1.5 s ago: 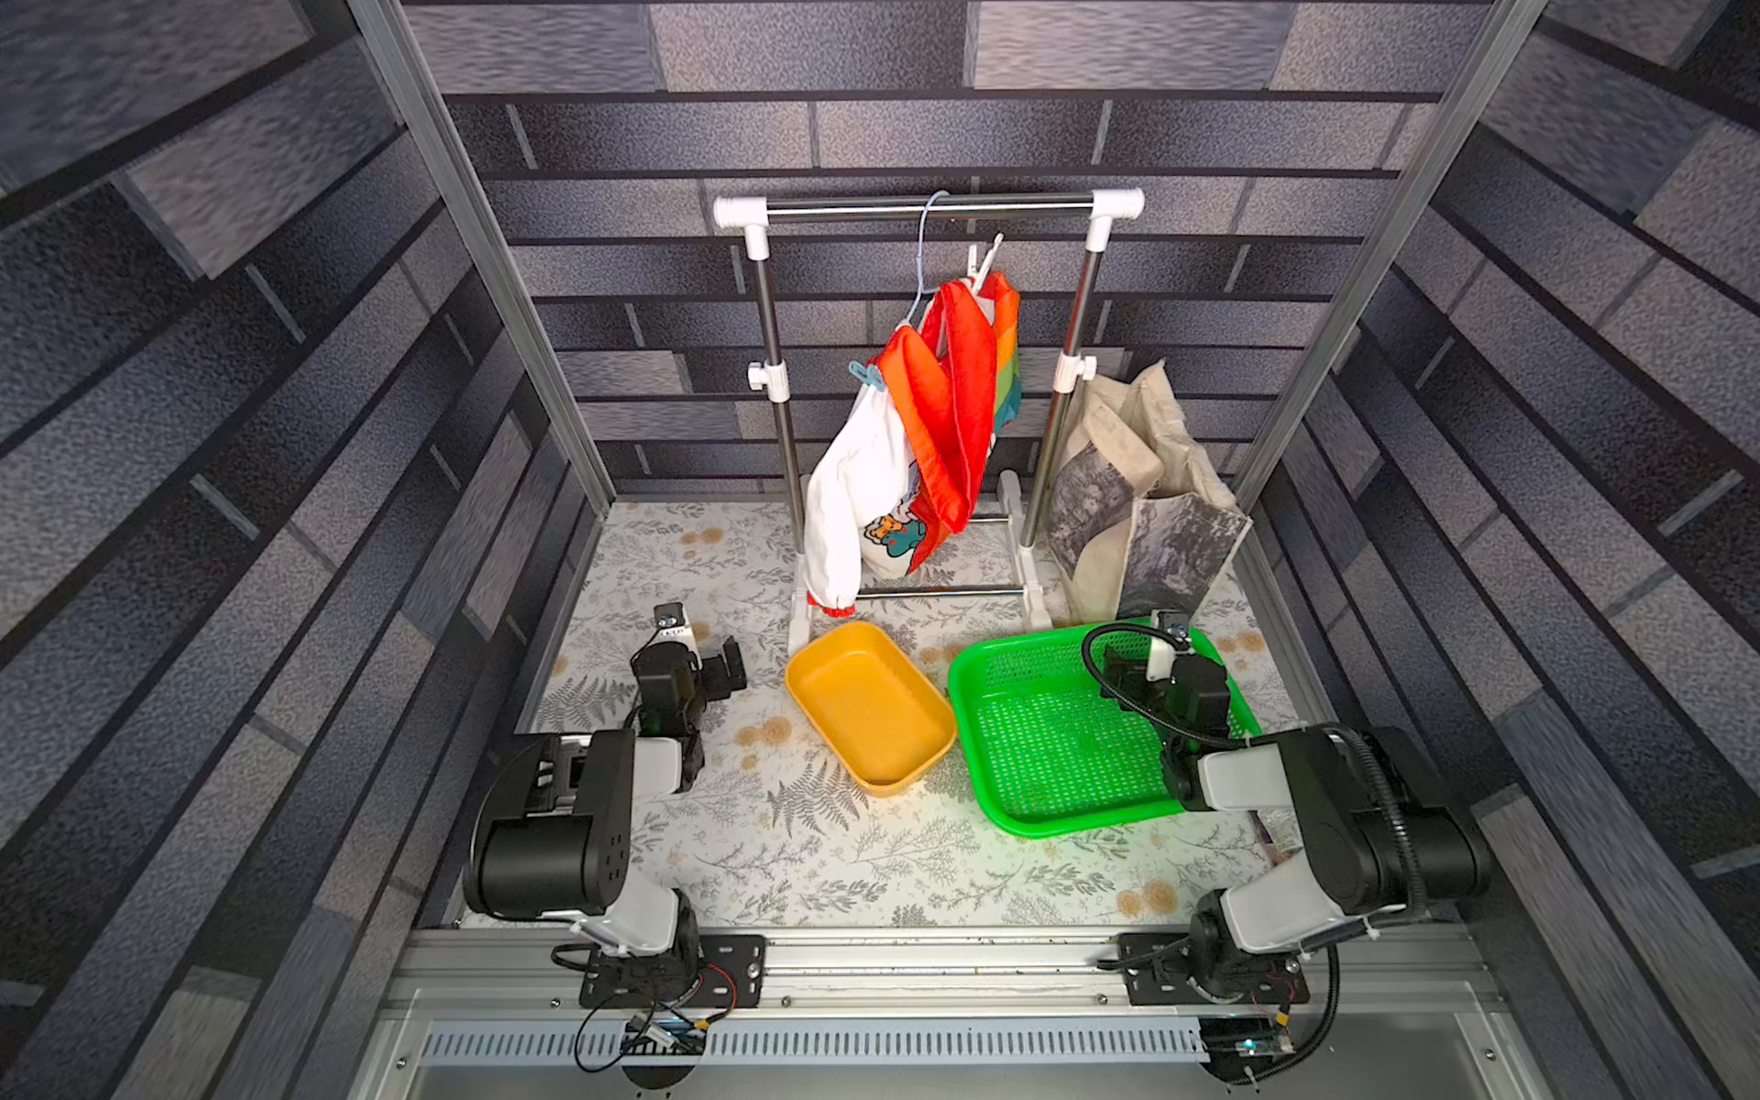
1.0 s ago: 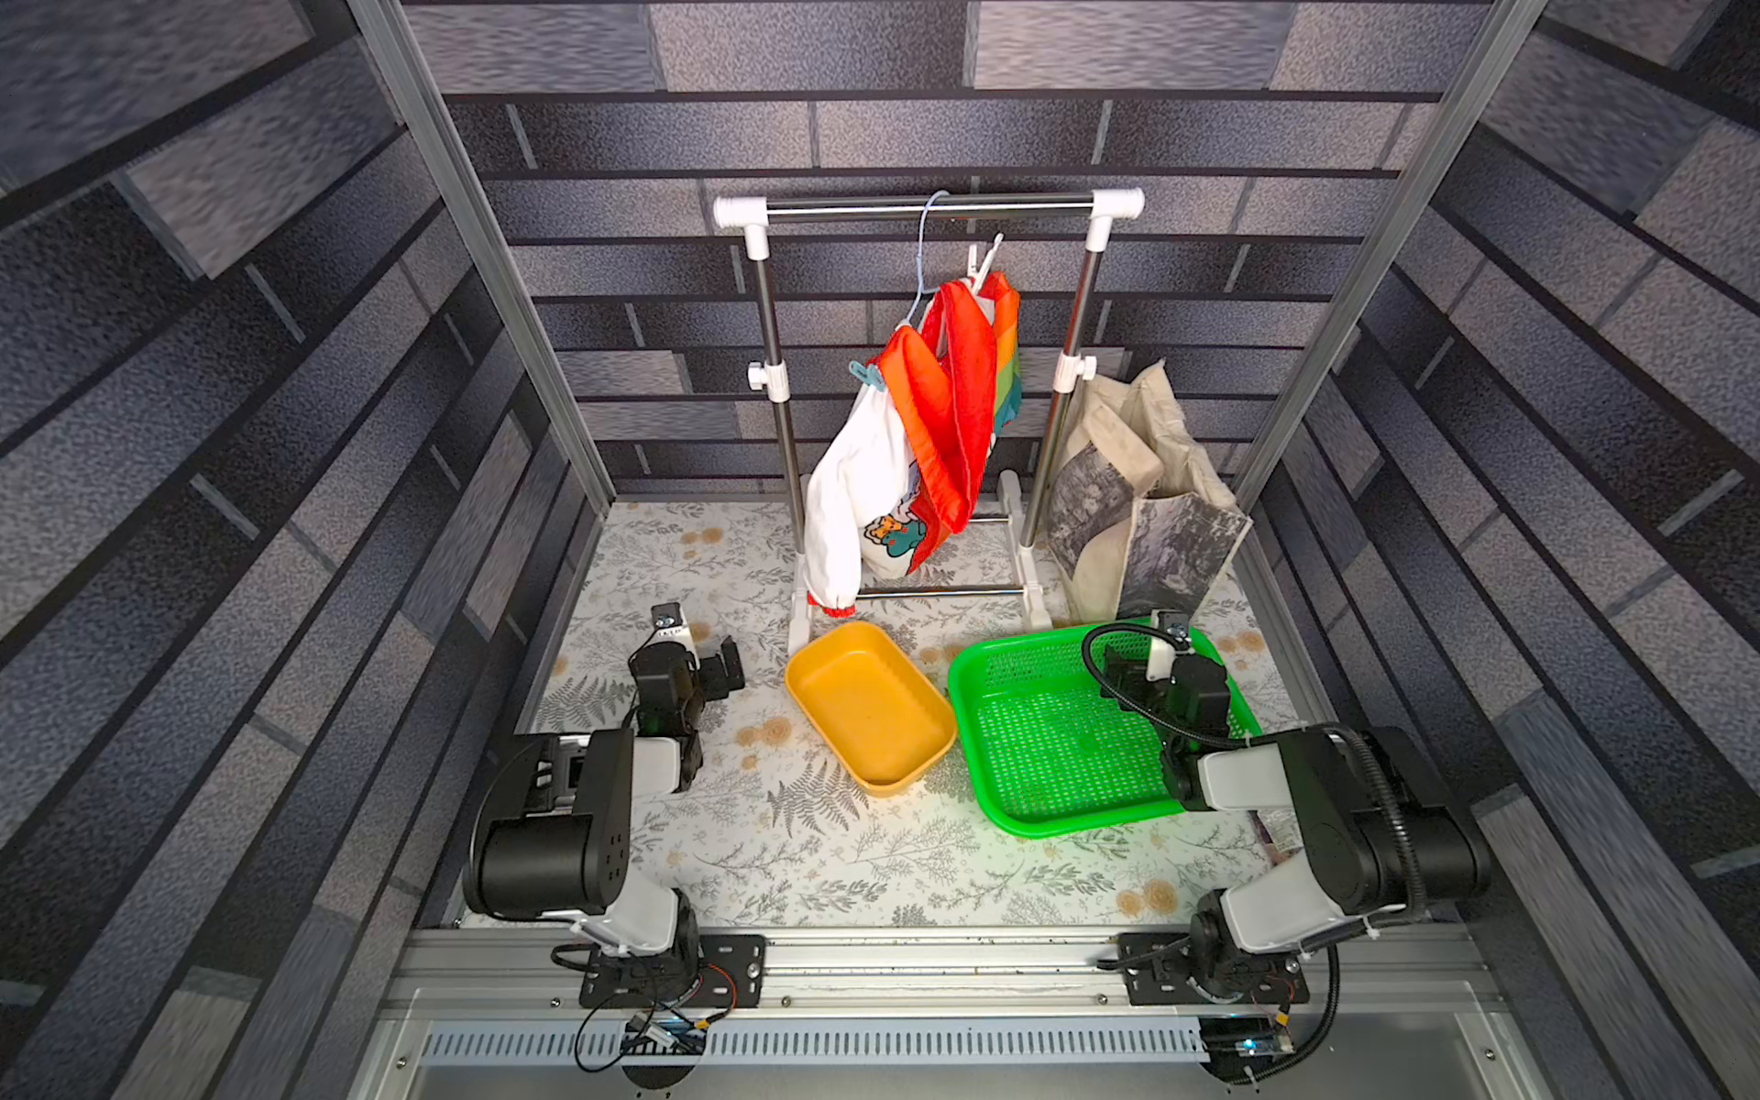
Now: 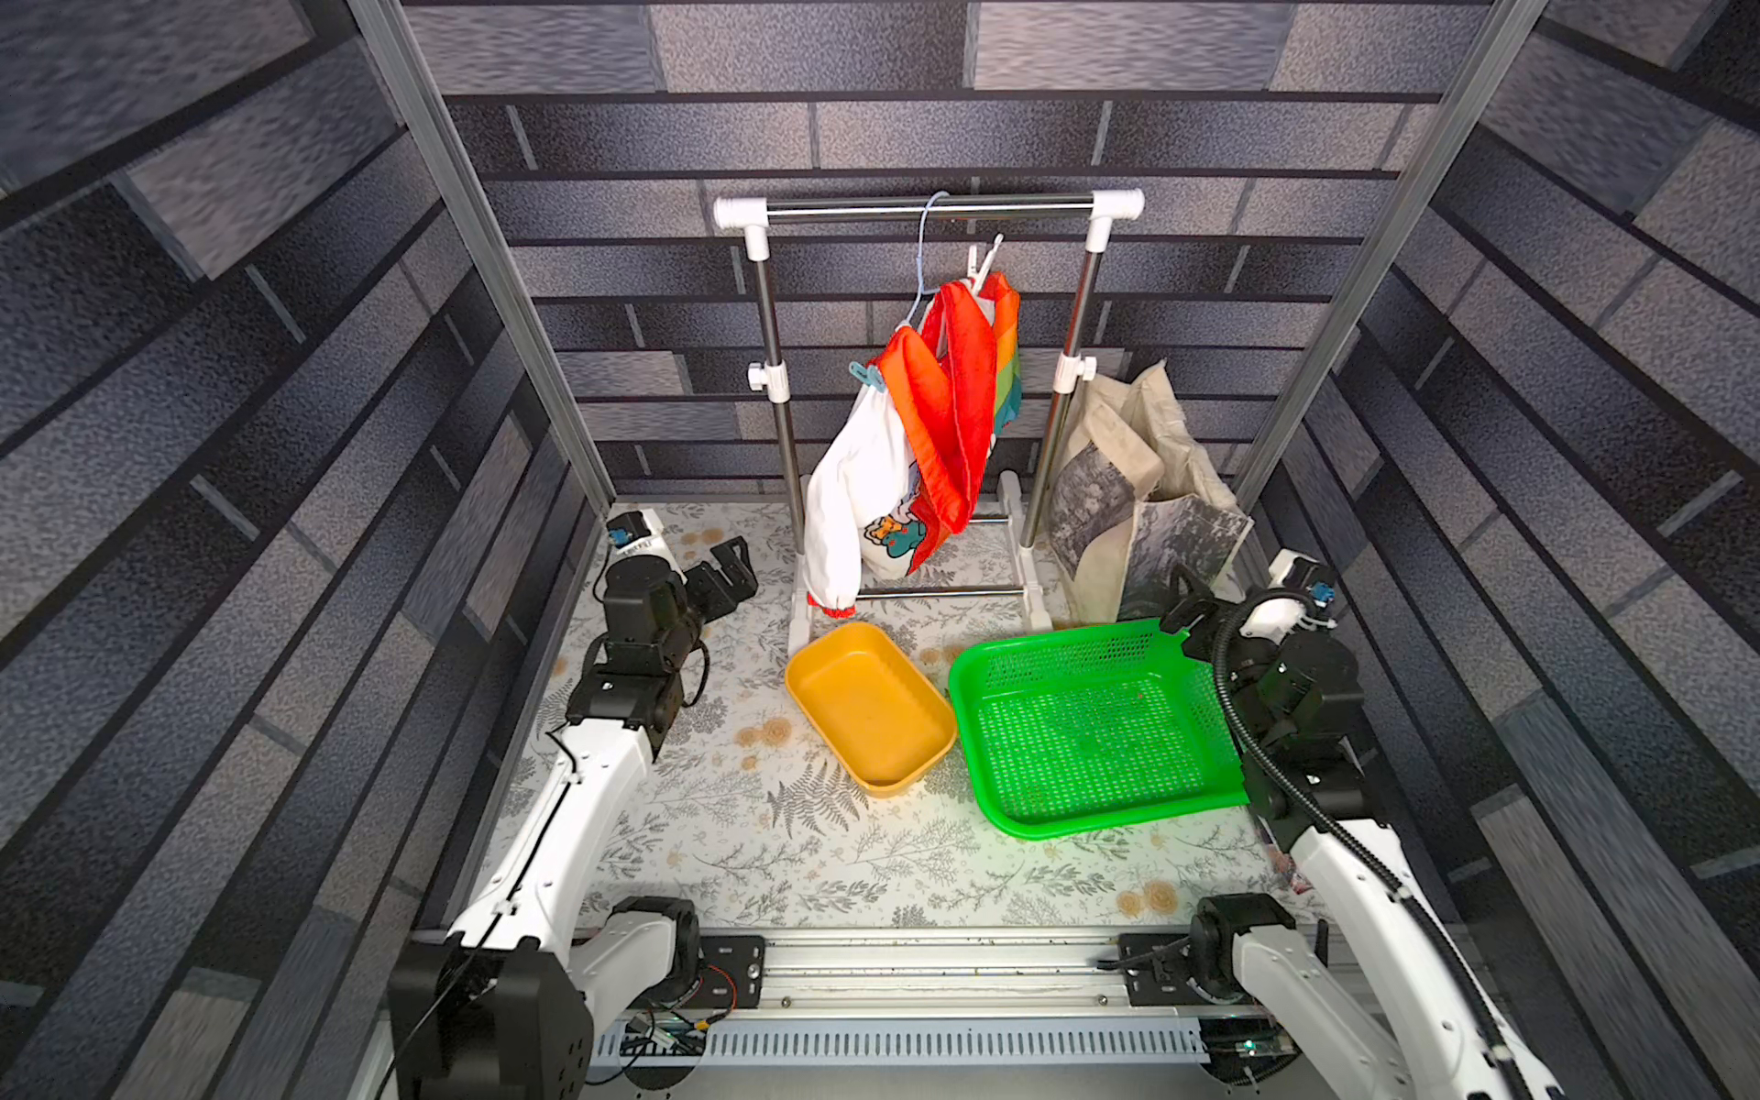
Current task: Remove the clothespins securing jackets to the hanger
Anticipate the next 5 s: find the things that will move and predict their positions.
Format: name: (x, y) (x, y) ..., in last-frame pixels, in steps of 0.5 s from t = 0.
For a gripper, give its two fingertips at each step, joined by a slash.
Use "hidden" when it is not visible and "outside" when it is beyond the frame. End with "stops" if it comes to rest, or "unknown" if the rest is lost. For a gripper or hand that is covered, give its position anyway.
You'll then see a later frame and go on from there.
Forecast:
colorful jacket: (913, 440) (915, 440) (918, 440) (915, 443) (916, 448) (930, 456) (931, 456) (948, 460) (974, 461) (955, 436) (958, 431)
teal clothespin: (863, 371) (866, 372) (868, 374) (875, 377) (882, 378) (907, 383) (929, 386) (962, 384) (1005, 375) (1022, 364) (1027, 359)
white clothespin: (982, 264) (981, 263) (980, 262) (972, 261) (965, 258) (951, 258) (932, 258) (914, 258) (890, 260) (852, 263) (841, 261)
left gripper: (715, 550)/(743, 539) (786, 517)/(798, 531) (857, 484)/(853, 523) (863, 421)/(855, 487) (888, 448)/(880, 495) (875, 414)/(865, 471) (918, 353)/(902, 403) (957, 316)/(937, 364) (980, 312)/(959, 361) stops
right gripper: (1177, 569)/(1161, 619) (1121, 526)/(1120, 579) (1065, 482)/(1080, 539) (1044, 451)/(1060, 510) (1063, 474)/(1067, 529) (1072, 481)/(1071, 535) (1084, 495)/(1079, 543) (1097, 509)/(1086, 552) (1107, 520)/(1091, 562) stops

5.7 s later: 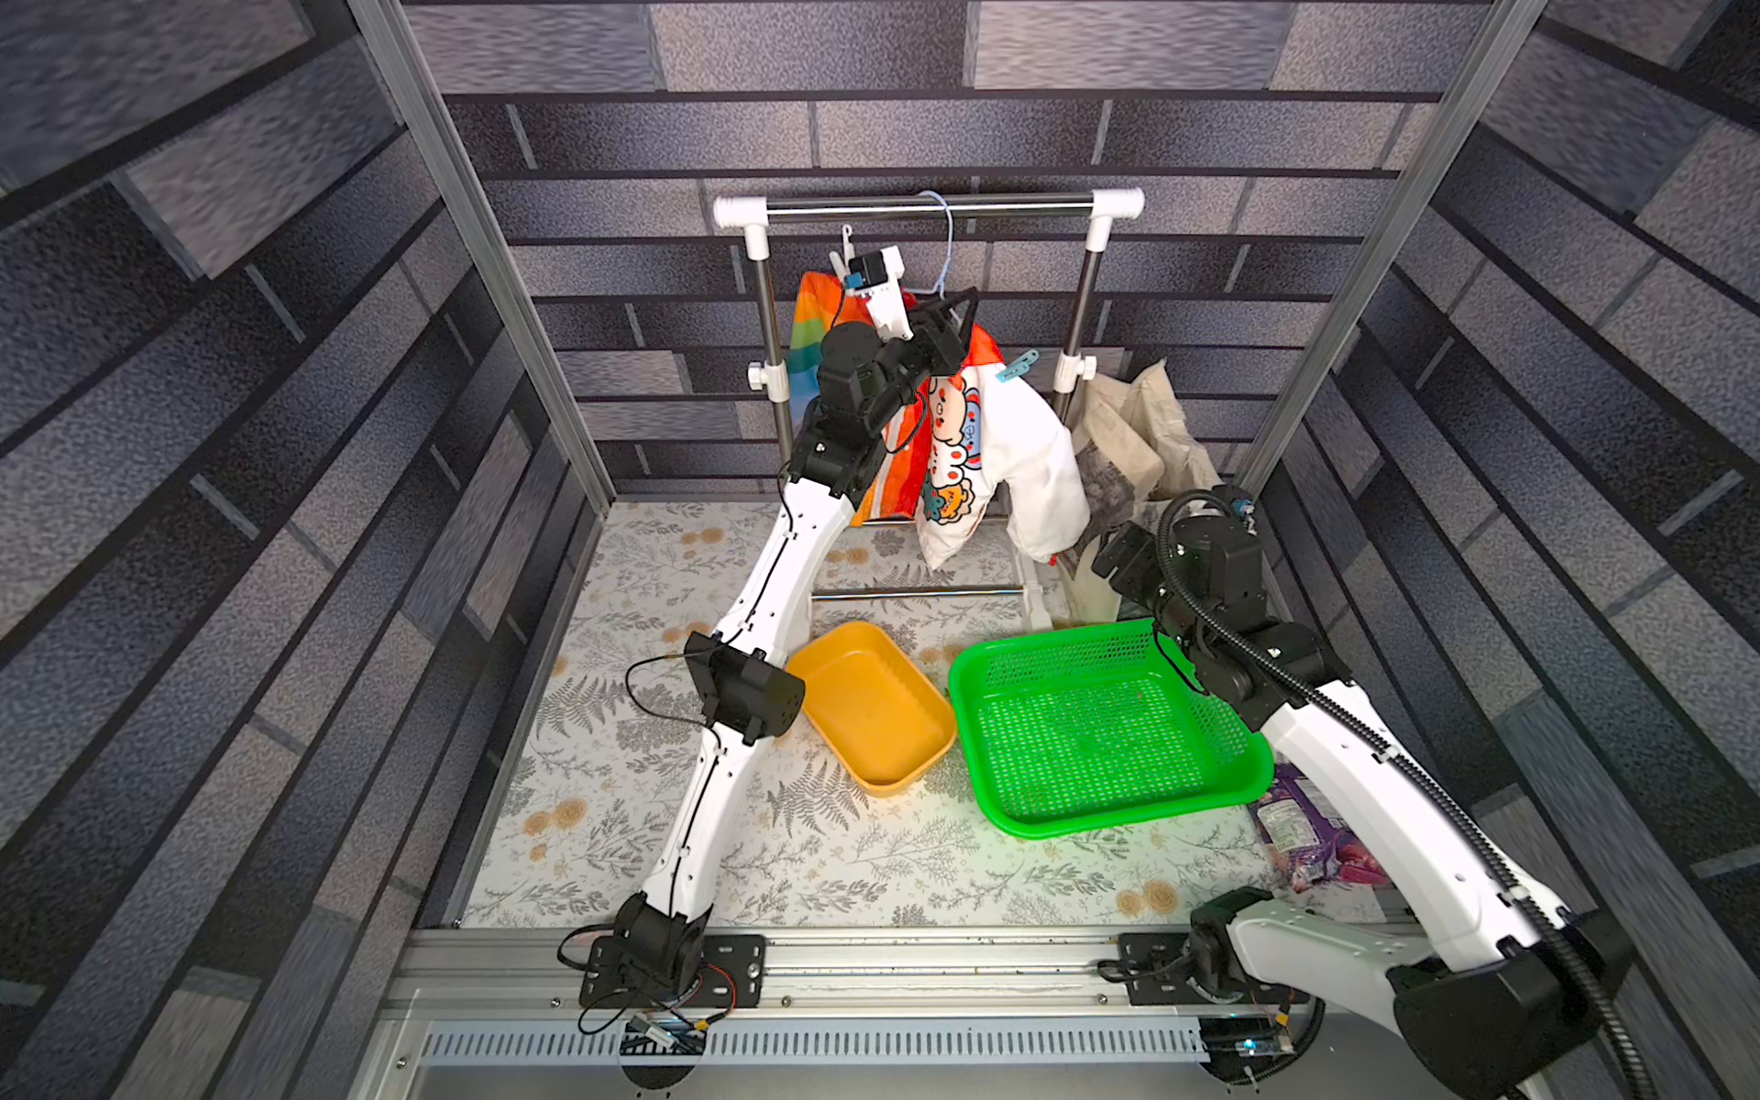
colorful jacket: (943, 426) (936, 431) (924, 437) (934, 471) (958, 547) (930, 584) (911, 561) (916, 580) (917, 577) (908, 567) (848, 544)
pale blue wire hanger: (932, 294) (928, 296) (924, 300) (940, 331) (1005, 446) (929, 474) (897, 458) (897, 462) (897, 462) (896, 459) (850, 445)
teal clothespin: (1017, 366) (1020, 372) (1026, 388) (1033, 442) (1049, 571) (1005, 581) (996, 555) (990, 564) (993, 562) (1023, 546) (1057, 549)
white clothespin: (841, 256) (824, 254) (814, 256) (858, 251) (951, 309) (862, 373) (822, 368) (824, 368) (828, 369) (831, 362) (779, 319)
left gripper: (976, 291)/(965, 338) (963, 287)/(952, 333) (965, 283)/(954, 327) (994, 317)/(983, 340) (1039, 427)/(1033, 451) (985, 465)/(981, 483) (951, 443)/(946, 460) (952, 445)/(947, 461) (954, 444)/(949, 461) (951, 446)/(947, 463) (917, 441)/(909, 460)
right gripper: (1108, 531)/(1095, 569) (1109, 520)/(1095, 561) (1111, 492)/(1097, 539) (1093, 464)/(1090, 526) (1089, 503)/(1081, 566) (1044, 536)/(1075, 592) (1007, 543)/(1038, 590) (998, 540)/(1019, 577) (994, 543)/(1010, 570) (1028, 531)/(1036, 551) (1066, 534)/(1071, 553)

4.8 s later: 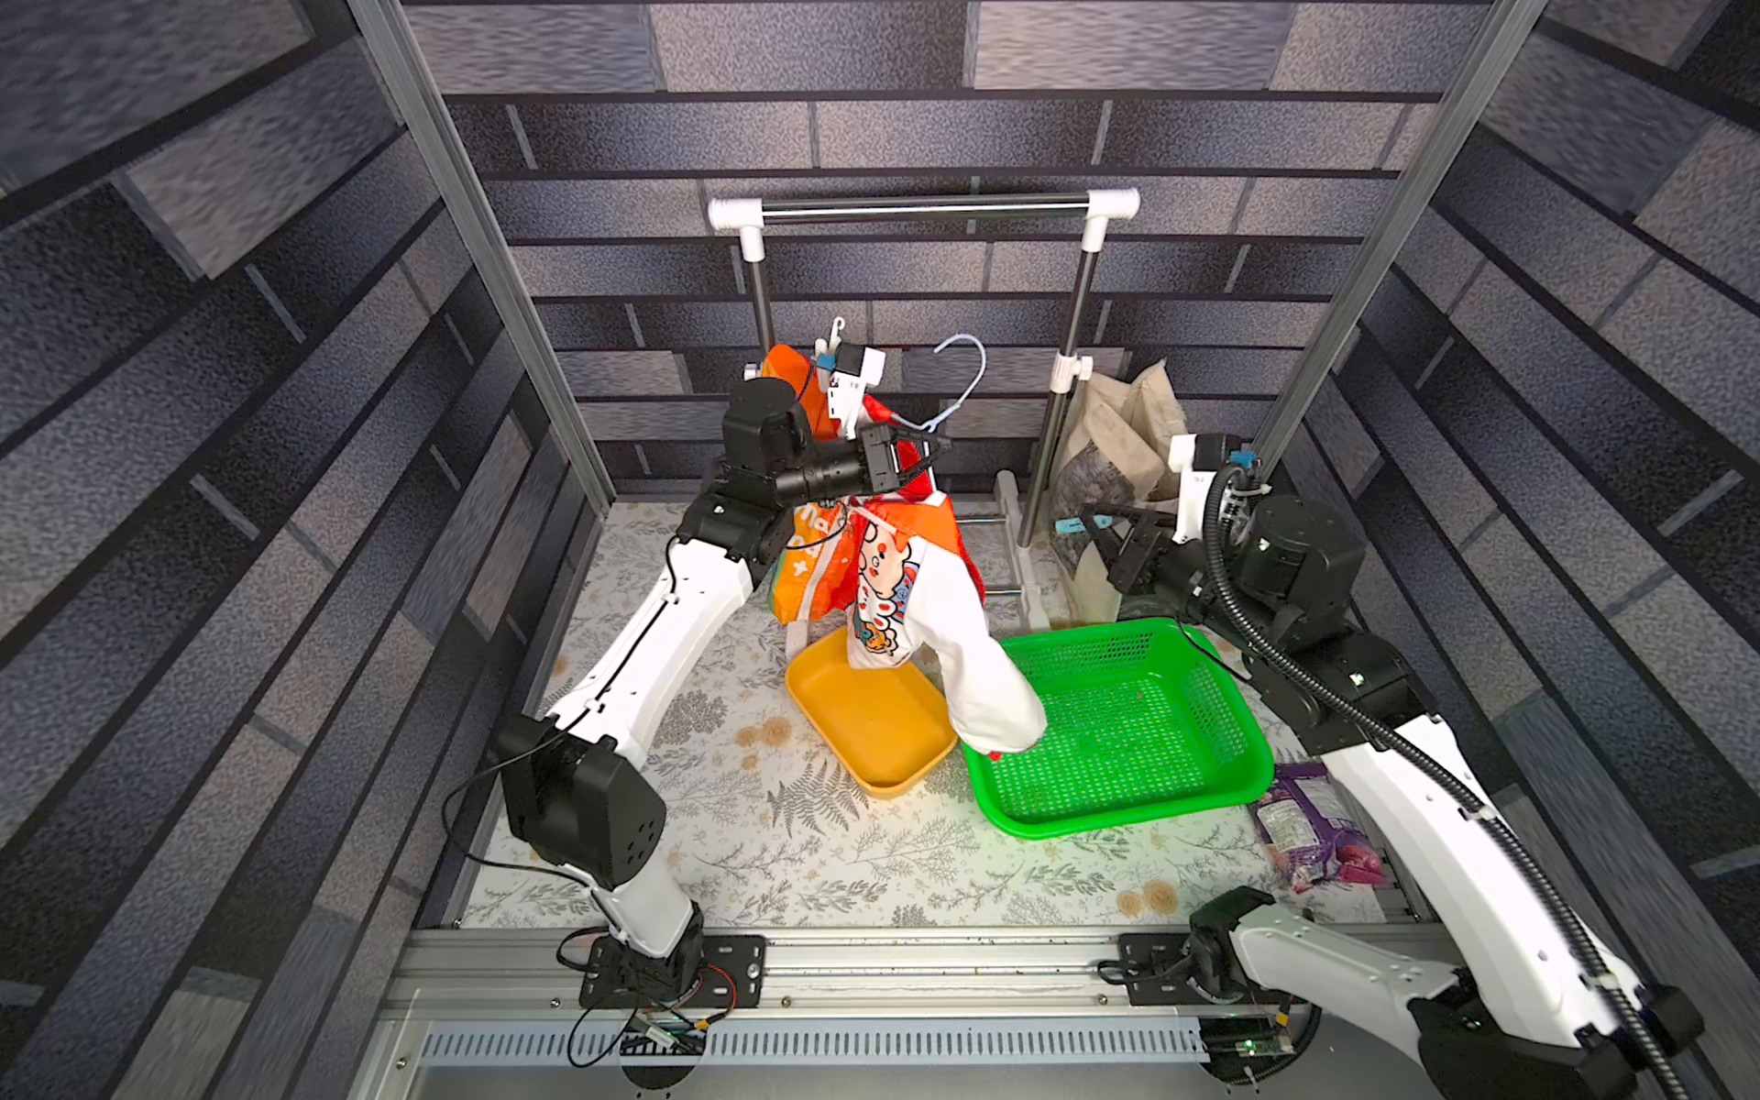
colorful jacket: (897, 550) (775, 536) (690, 569) (689, 570) (678, 580) (723, 572) (807, 602) (846, 681) (897, 690) stops
pale blue wire hanger: (888, 454) (792, 432) (704, 448) (676, 459) (669, 459) (709, 464) (831, 507) (895, 566) (941, 577) (947, 576) (952, 592)
teal clothespin: (1073, 525) (1034, 586) (924, 638) (880, 663) hidden hidden hidden hidden hidden hidden hidden
white clothespin: (831, 341) (701, 286) (616, 333) (575, 343) (570, 350) (616, 343) (766, 365) (853, 432) (927, 446) (943, 444) (955, 473)
left gripper: (949, 440)/(943, 459) (869, 443)/(858, 462) (809, 454)/(800, 473) (772, 458)/(766, 477) (768, 460)/(763, 479) (796, 458)/(790, 477) (898, 505)/(890, 524) (945, 577)/(937, 593) (982, 572)/(973, 586) (987, 571)/(981, 587) (988, 597)/(980, 611)
right gripper: (1083, 514)/(1089, 533) (1039, 564)/(1045, 583) (921, 616)/(932, 635) (873, 641)/(889, 661) (867, 625)/(892, 653) (925, 541)/(947, 585) (1008, 442)/(1031, 505) (1012, 414)/(1047, 464) (1001, 462)/(1031, 503) (985, 420)/(1013, 466) (967, 418)/(1003, 459)

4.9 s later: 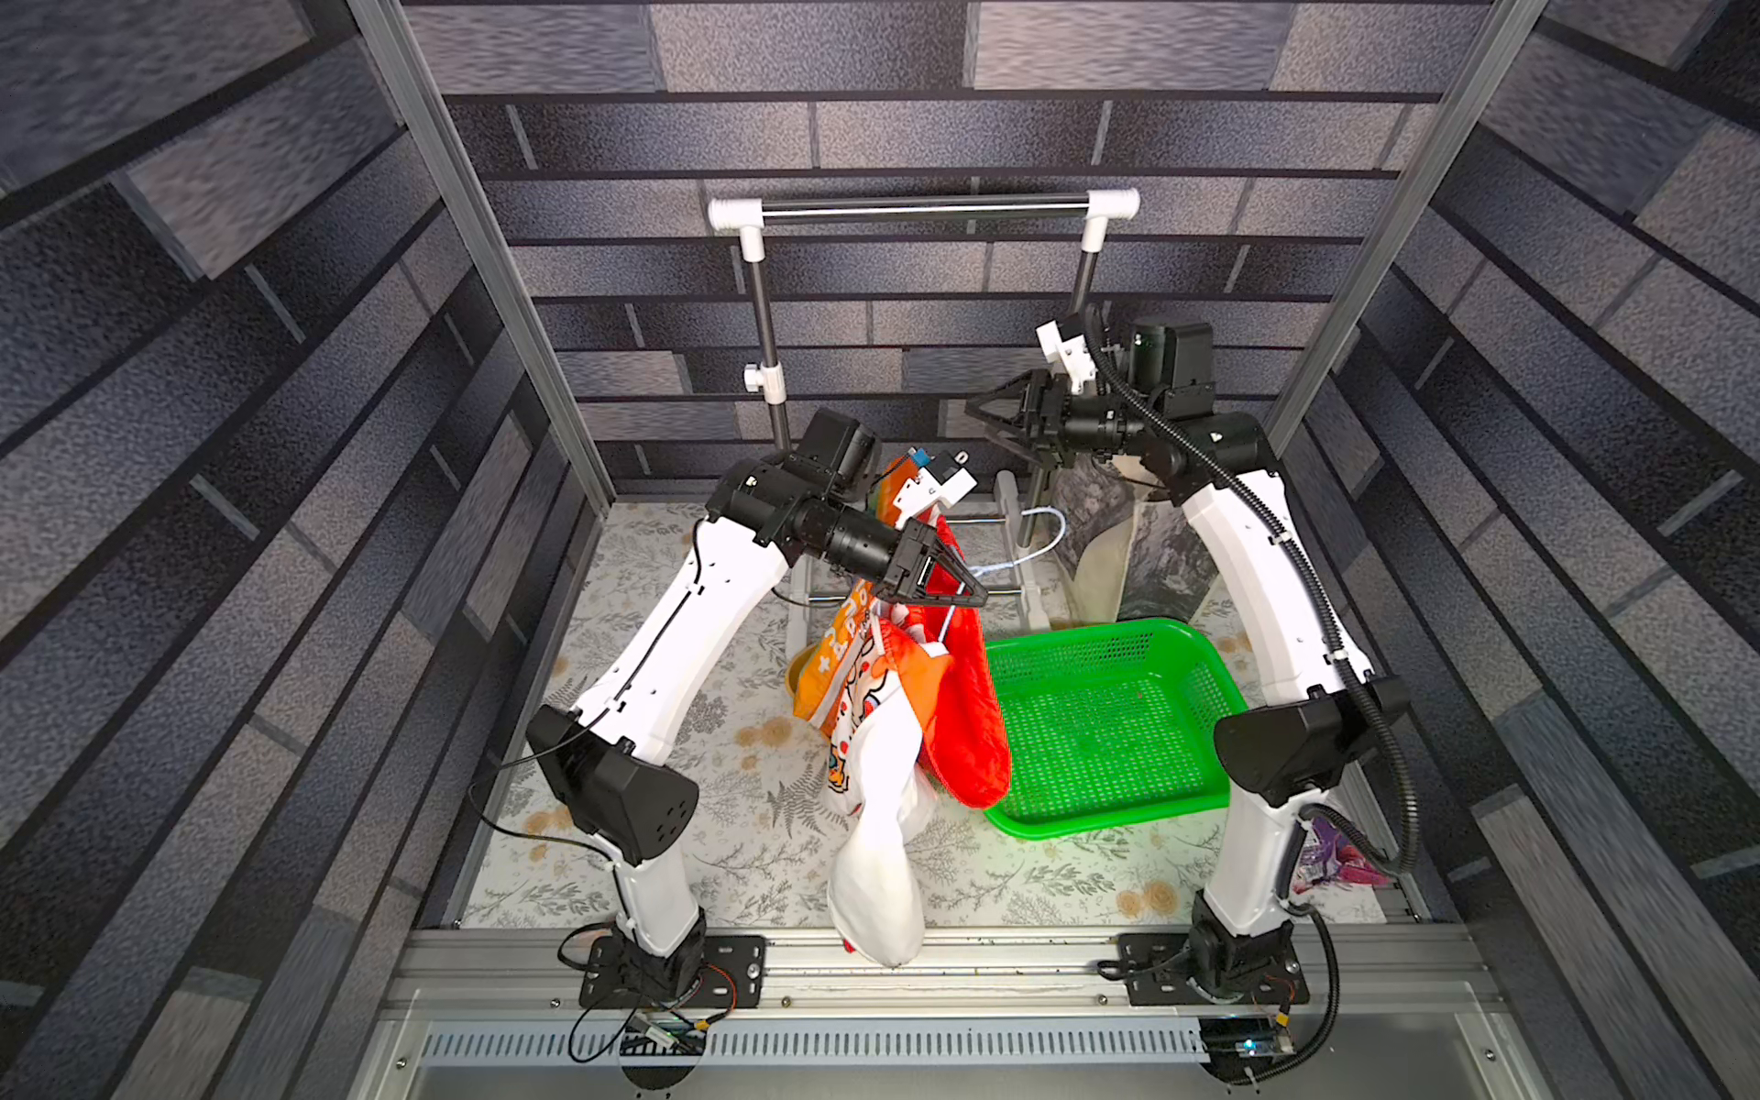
colorful jacket: (899, 701) (897, 692) (897, 695) (866, 653) (874, 641) (868, 645) (881, 622) (872, 594) (863, 586) stops
pale blue wire hanger: (949, 591) (954, 595) (947, 596) (915, 559) (920, 545) (929, 547) (925, 534) (906, 510) (899, 500) stops
white clothespin: (951, 470) (957, 479) (952, 481) (911, 436) (915, 426) (918, 422) (900, 406) (878, 382) (876, 375) (880, 369) (895, 372)
left gripper: (987, 591)/(979, 605) (986, 607)/(978, 621) (978, 605)/(970, 619) (955, 563)/(947, 576) (959, 550)/(951, 564) (966, 546)/(958, 560) (957, 578)/(943, 606) (963, 554)/(935, 569) (964, 515)/(931, 520) (955, 493)/(925, 499) (942, 493)/(922, 497)
right gripper: (965, 407)/(1004, 448) (977, 436)/(1006, 477) (990, 435)/(1018, 478) (1047, 413)/(1084, 469) (1005, 453)/(1041, 501) (991, 461)/(1029, 497) (991, 438)/(1018, 467) (974, 413)/(993, 439) (967, 407)/(983, 432) stops

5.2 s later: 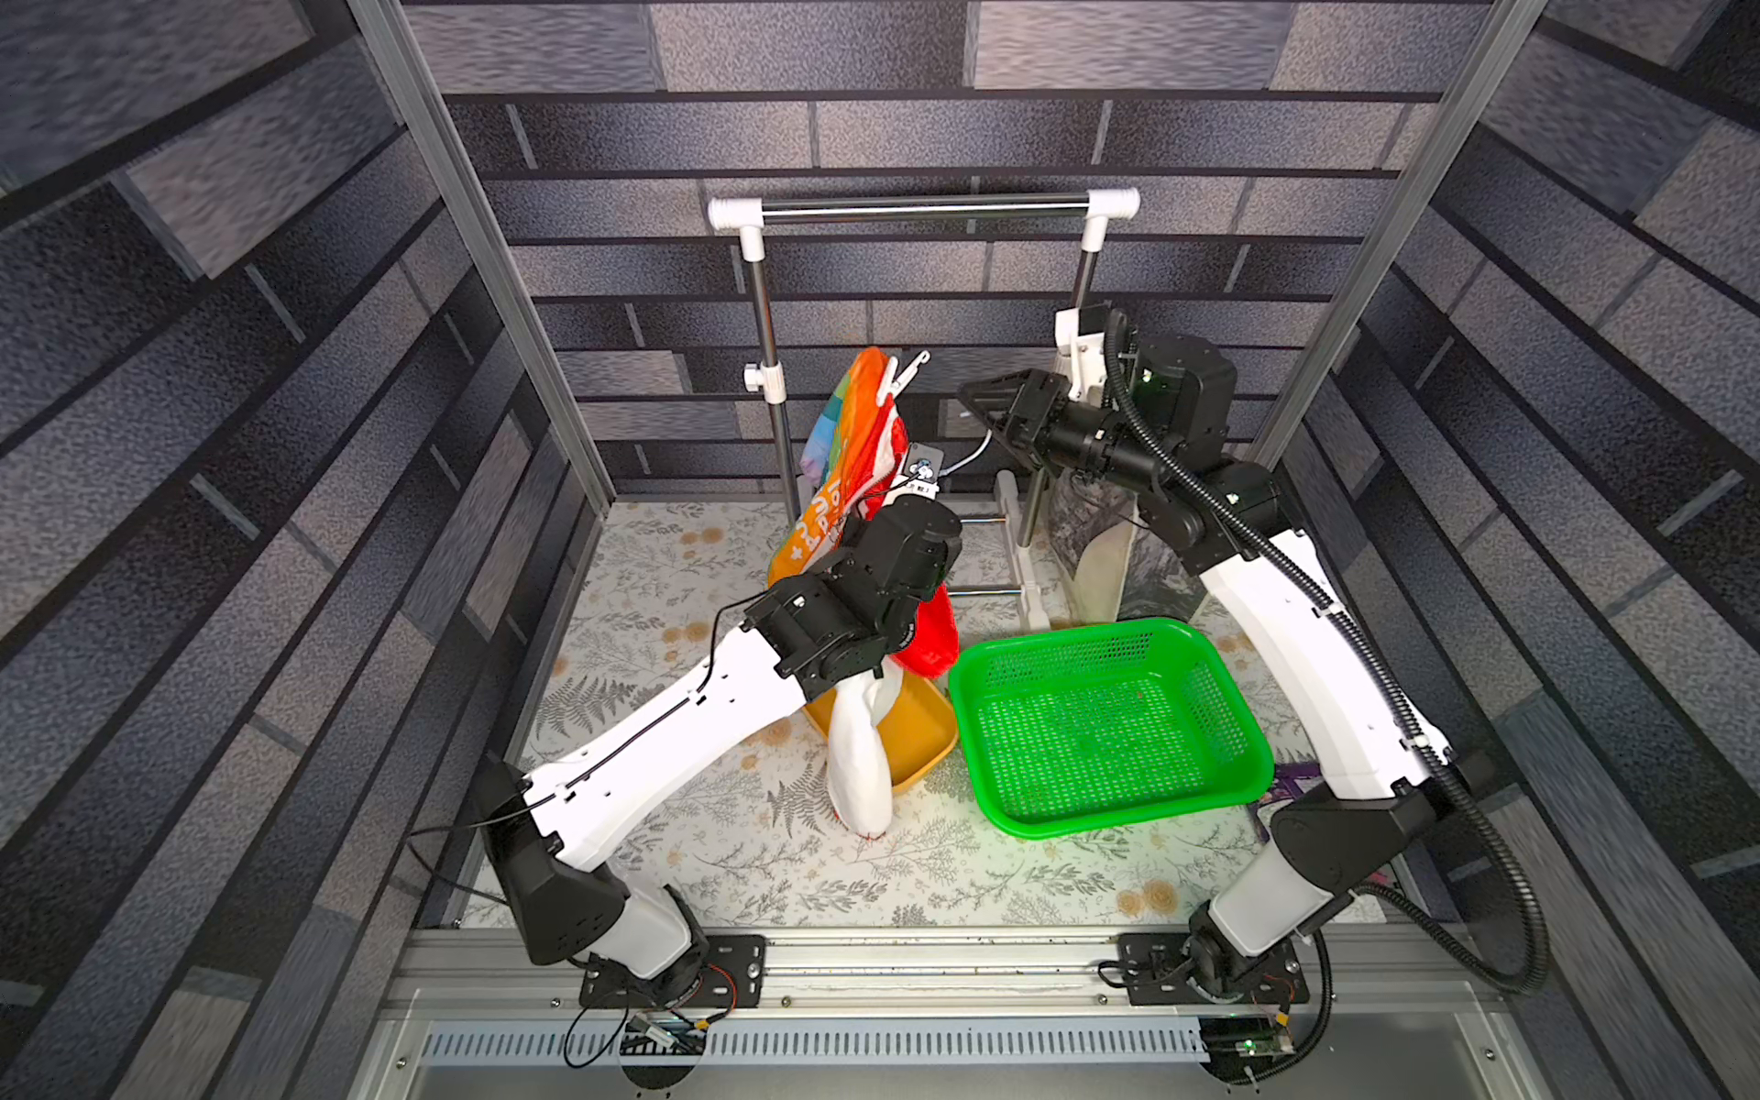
colorful jacket: (863, 580) (875, 660) (875, 668) (877, 669) (877, 674) (877, 673) (861, 643) (804, 531) (803, 547) (829, 614) (856, 638)
pale blue wire hanger: (899, 495) (897, 572) (922, 592) (924, 596) (924, 602) (923, 601) (890, 570) (766, 461) (772, 467) (822, 506) (868, 517)
white clothespin: (902, 377) (938, 456) (967, 498) (974, 503) (977, 512) (991, 499) (1023, 468) (942, 596) (883, 660) hidden hidden
left gripper: (938, 495)/(921, 498) (916, 542)/(902, 544) (950, 579)/(936, 579) (955, 585)/(942, 585) (960, 591)/(947, 591) (961, 590)/(947, 590) (920, 568)/(906, 569) (780, 497)/(769, 500) (787, 500)/(776, 503) (833, 526)/(822, 532) (870, 524)/(861, 533)
right gripper: (960, 390)/(979, 423) (987, 344)/(1026, 388) (955, 475)/(993, 504) (964, 491)/(994, 518) (980, 489)/(997, 512) (993, 486)/(1004, 500) (1022, 454)/(1033, 471) (936, 578)/(953, 595) (888, 601)/(915, 624) (955, 486)/(983, 529) (926, 511)/(959, 561)

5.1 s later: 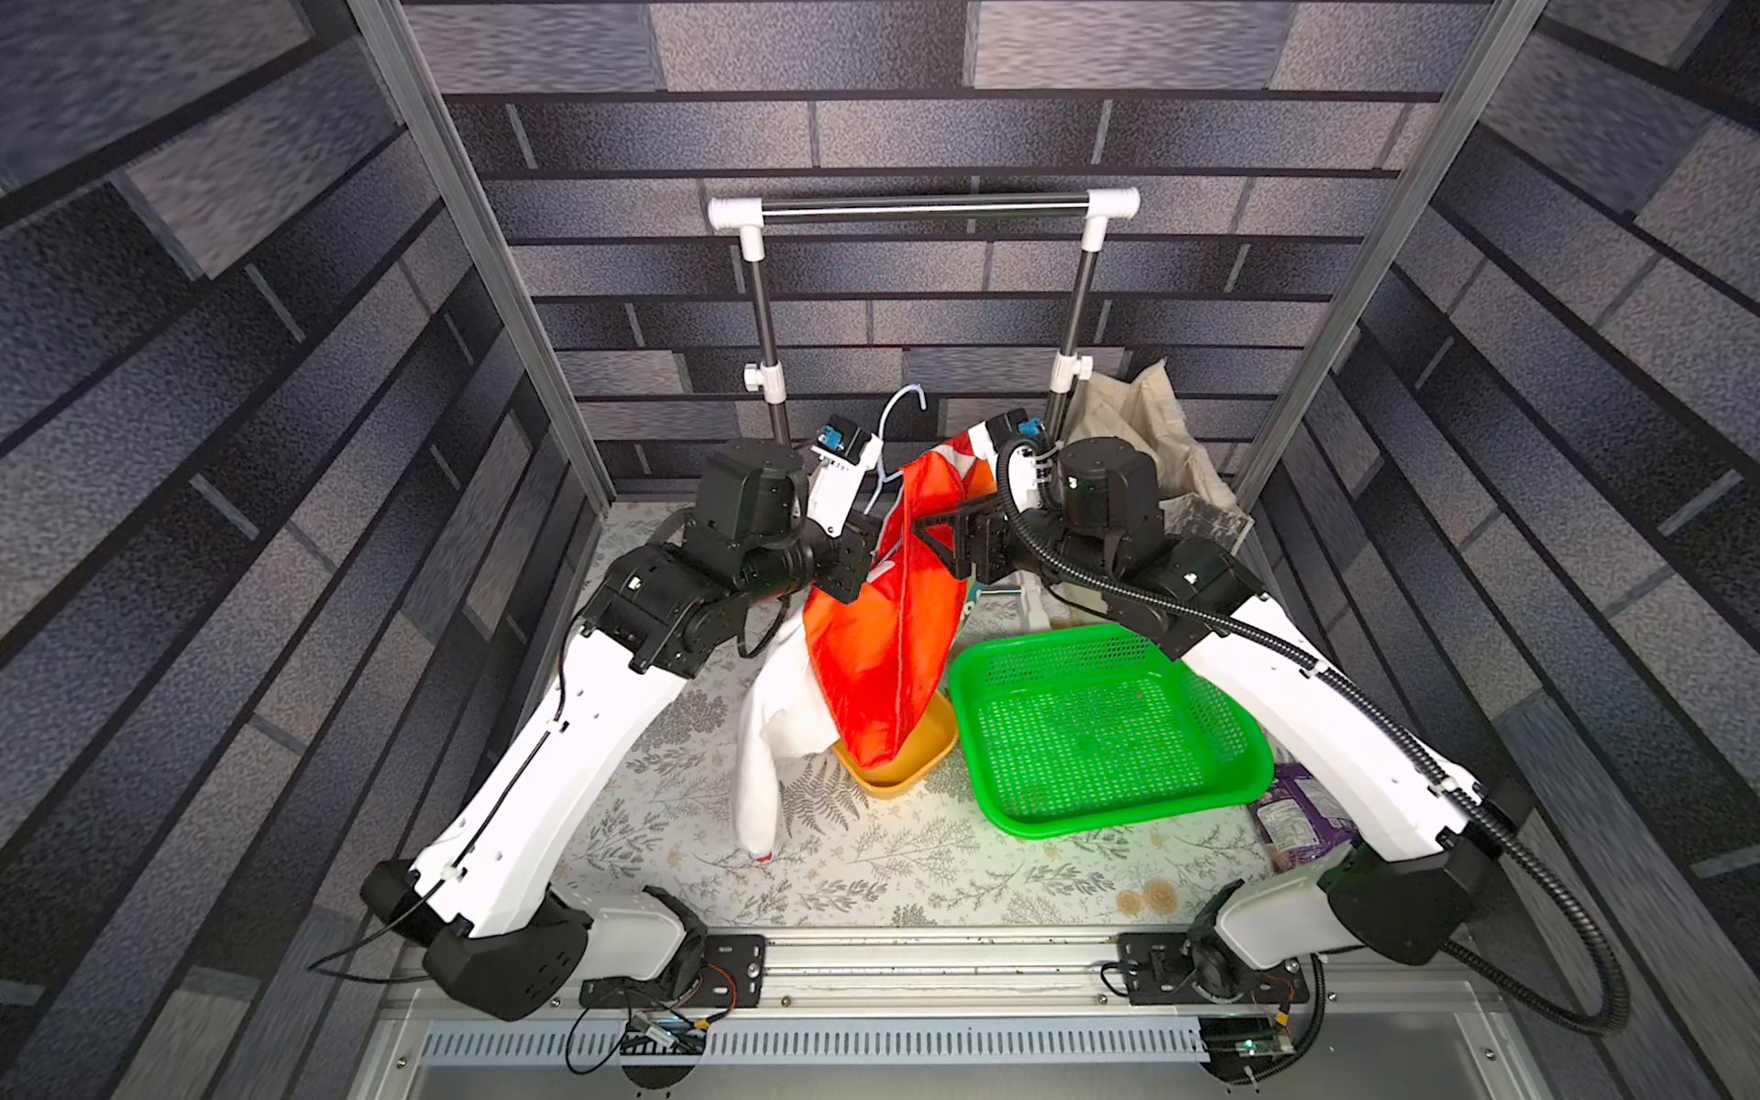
colorful jacket: (863, 643) (872, 652) (883, 644) (899, 647) (919, 679) (923, 685) (929, 685) (933, 685) (937, 687) (948, 674) (960, 649)
pale blue wire hanger: (880, 520) (888, 531) (899, 534) (920, 553) (951, 613) (969, 624) (983, 624) (992, 624) (995, 624) (990, 600) (982, 564)
left gripper: (880, 522)/(872, 533) (891, 531)/(883, 542) (896, 539)/(887, 550) (908, 548)/(899, 561) (938, 581)/(925, 603) (1003, 638)/(985, 665) (1044, 644)/(1026, 673) (1071, 634)/(1056, 663) (1079, 621)/(1066, 645) (1058, 582)/(1047, 600) (1037, 531)/(1026, 547)
right gripper: (916, 520)/(951, 572) (910, 509)/(935, 555) (963, 491)/(973, 525) (1008, 484)/(1006, 509) (1012, 533)/(1005, 555) (1029, 546)/(1020, 565) (1049, 543)/(1041, 562) (1062, 543)/(1054, 562) (1072, 543)/(1064, 563) (1080, 523)/(1073, 542) (1078, 495)/(1073, 514)

